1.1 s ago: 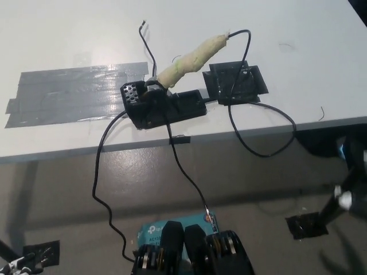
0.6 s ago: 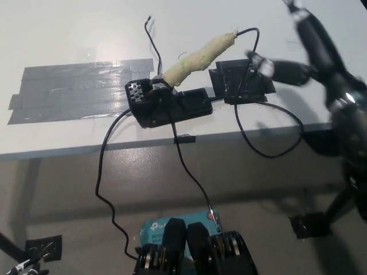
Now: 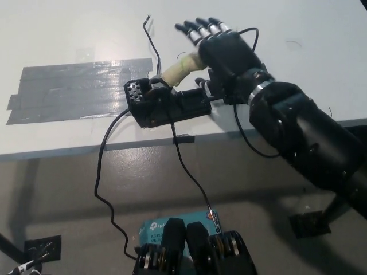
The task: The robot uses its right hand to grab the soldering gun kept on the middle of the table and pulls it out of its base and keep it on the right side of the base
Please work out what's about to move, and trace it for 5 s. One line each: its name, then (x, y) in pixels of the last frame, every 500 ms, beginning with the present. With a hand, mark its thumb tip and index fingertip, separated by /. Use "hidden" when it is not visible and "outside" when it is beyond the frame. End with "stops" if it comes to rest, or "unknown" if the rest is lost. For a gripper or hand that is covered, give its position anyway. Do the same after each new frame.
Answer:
soldering iron with yellow taped handle: (196, 59) (196, 59) (196, 59) (200, 61) (208, 65) (218, 56) (242, 54) (267, 64) (272, 91) (273, 97) (266, 92)
right robot hand: (197, 81)/(175, 26) (203, 78)/(165, 44) (214, 73)/(172, 45) (222, 69)/(194, 48) (229, 67)/(218, 58) (241, 57)/(229, 49) (265, 54)/(254, 47) (288, 65)/(278, 58) (292, 96)/(284, 88) (298, 108)/(292, 87) (303, 91)/(292, 56)
left robot hand: (42, 258)/(46, 274) (42, 262)/(47, 273) (49, 265)/(49, 273) (57, 269)/(54, 274) (60, 272)/(56, 274) outside outside outside outside outside outside

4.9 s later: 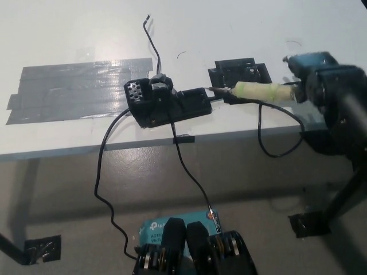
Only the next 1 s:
right robot hand: (294, 93)/(284, 59) (336, 80)/(323, 43) (333, 193)/(346, 156)

